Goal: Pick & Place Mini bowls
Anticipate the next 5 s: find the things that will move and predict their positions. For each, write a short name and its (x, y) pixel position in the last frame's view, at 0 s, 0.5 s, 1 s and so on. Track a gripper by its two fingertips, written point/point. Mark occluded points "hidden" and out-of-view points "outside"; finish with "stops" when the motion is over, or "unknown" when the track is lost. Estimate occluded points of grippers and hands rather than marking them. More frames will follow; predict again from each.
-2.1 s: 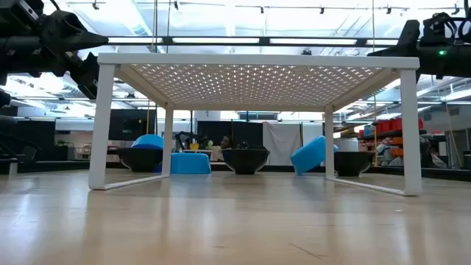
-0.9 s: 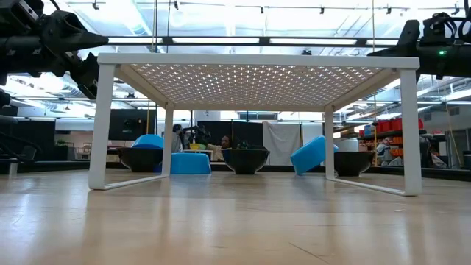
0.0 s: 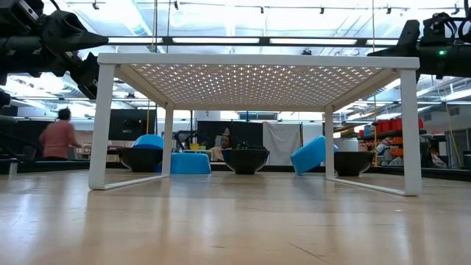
robot's right gripper: (367, 51)/(367, 52) (367, 51)/(367, 52) (367, 51)/(367, 52) (368, 41)/(369, 42) (366, 17)/(371, 25) (354, 5)/(361, 15) (346, 14)/(355, 25) (338, 33)/(348, 44) (341, 60)/(358, 73) (328, 79)/(355, 94) (322, 95)/(349, 108)

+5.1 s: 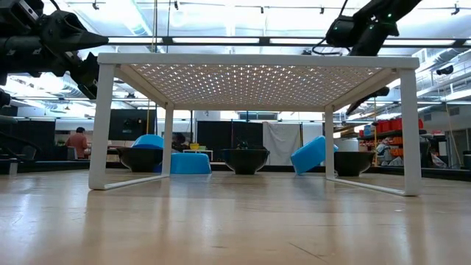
light blue plastic bowl: (313, 155) (313, 155) (313, 155) (312, 155) (310, 155) (308, 152) (305, 135) (303, 120) hidden (293, 25) (288, 2)
robot's right gripper: (321, 98)/(348, 111) (319, 117)/(346, 131) (318, 127)/(345, 142) (313, 133)/(339, 149) (314, 134)/(332, 145) (313, 132)/(330, 143) (311, 115)/(326, 128) (310, 82)/(321, 98) (308, 41)/(311, 60) (311, 6)/(309, 24) outside

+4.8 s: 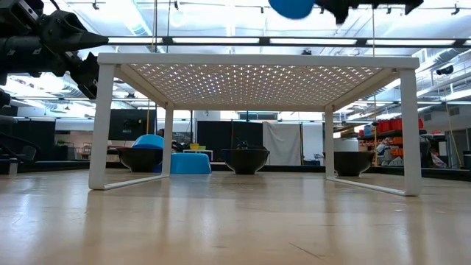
light blue plastic bowl: (291, 3) (283, 1) (278, 0) hidden hidden hidden hidden hidden hidden hidden (212, 1)
robot's left gripper: (121, 59)/(109, 42) (122, 60)/(112, 43) (128, 41)/(120, 21) (133, 5)/outside outside outside outside outside outside outside outside

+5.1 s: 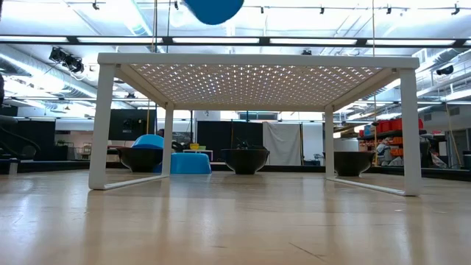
light blue plastic bowl: (212, 1) (204, 17) (205, 35) (207, 49) (210, 57) stops
robot's left gripper: outside outside (210, 25)/(210, 25) (213, 43)/(213, 43) (219, 55)/(220, 54) (217, 56)/(223, 51) (223, 26)/(229, 11) (215, 6)/outside (170, 28)/(169, 26) (135, 60)/(131, 63) (141, 86)/(133, 94)

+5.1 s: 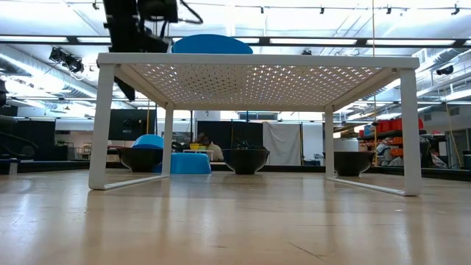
light blue plastic bowl: (151, 152) (151, 152) (151, 152) (151, 153) (152, 153) (152, 154) (152, 154) (154, 152) (160, 141) (177, 109) (195, 76)
robot's left gripper: (141, 91)/(133, 99) (152, 106)/(147, 117) (150, 123)/(145, 135) (152, 130)/(146, 141) (158, 135)/(153, 148) (153, 135)/(149, 148) (153, 139)/(150, 149) (153, 136)/(150, 146) (163, 122)/(160, 132) (175, 96)/(177, 103) (185, 70)/(194, 69)

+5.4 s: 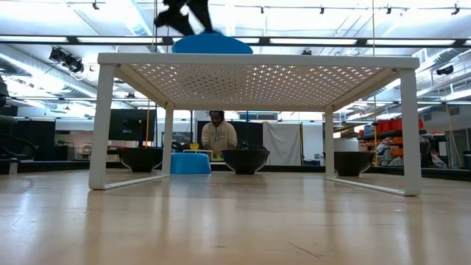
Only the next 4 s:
robot's left gripper: (198, 42)/(210, 33) (207, 10)/outside outside outside outside outside outside outside outside

